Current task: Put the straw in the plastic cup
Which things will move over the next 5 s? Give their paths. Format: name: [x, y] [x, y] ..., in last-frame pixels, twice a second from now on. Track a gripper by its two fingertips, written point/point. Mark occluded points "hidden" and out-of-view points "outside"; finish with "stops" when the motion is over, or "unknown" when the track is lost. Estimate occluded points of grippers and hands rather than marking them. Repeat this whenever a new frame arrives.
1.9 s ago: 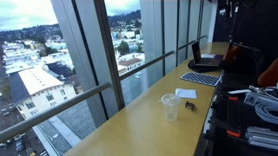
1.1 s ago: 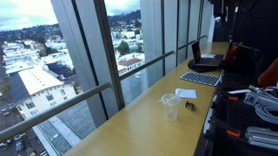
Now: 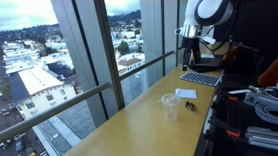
thin white straw: [172, 101] [172, 101] [172, 101] [172, 101] [172, 101] [172, 101] [173, 100] [175, 99] [181, 89] [193, 67] [201, 61]
gripper: [184, 65]/[185, 71] [183, 67]/[183, 72] [170, 82]/[171, 88] [164, 92]/[166, 99] [165, 95]/[168, 103] [167, 96]/[168, 104] [167, 98]/[168, 101] [168, 98]/[168, 99] [175, 94]/[175, 94] [187, 72]/[187, 72] [196, 63]/[196, 63]

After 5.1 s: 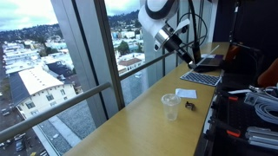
thin white straw: [202, 62] [193, 77] [186, 83] [184, 82] [186, 84] [185, 86] [183, 86] [183, 88] [182, 91] stops
gripper: [195, 67]/[195, 67] [188, 83]/[188, 83] [181, 89]/[181, 89] [180, 86]/[180, 86] [181, 89]/[181, 89] [180, 92]/[180, 92] [178, 91]/[178, 91] [179, 93]/[179, 93] [175, 91]/[174, 93] [169, 82]/[167, 84] [166, 72]/[169, 74]

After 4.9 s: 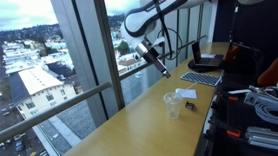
gripper: [168, 74]/[169, 77] [165, 69]/[171, 70] [168, 78]/[180, 78] [168, 80]/[181, 80] [169, 82]/[184, 79] [179, 81]/[195, 75] [184, 84]/[199, 77] [184, 86]/[198, 79] [186, 84]/[201, 78] [186, 83]/[201, 77] [187, 86]/[201, 80]

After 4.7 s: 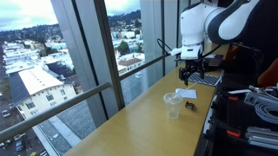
thin white straw: [182, 91] [182, 91] [182, 91] [180, 92] [176, 93] [171, 93] [169, 93] stops
clear plastic cup with lid: [173, 105] [173, 105] [173, 105] [172, 106] [167, 107] [163, 108] stops
gripper: [187, 84]/[201, 78] [185, 87]/[199, 81] [182, 86]/[196, 81] [180, 87]/[194, 81] [175, 86]/[190, 81] [165, 82]/[181, 79] [156, 78]/[172, 76] [155, 79]/[170, 77] [163, 80]/[177, 75] [164, 83]/[178, 78] [163, 86]/[178, 80]

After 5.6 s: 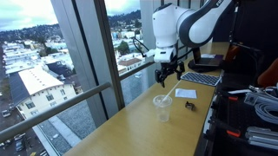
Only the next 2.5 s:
thin white straw: [169, 94] [169, 94] [169, 94] [168, 94] [166, 96] [163, 102]
gripper: [164, 86]/[178, 80] [166, 85]/[180, 79] [166, 89]/[180, 82] [165, 89]/[180, 82] [159, 87]/[174, 80] [153, 83]/[169, 77]

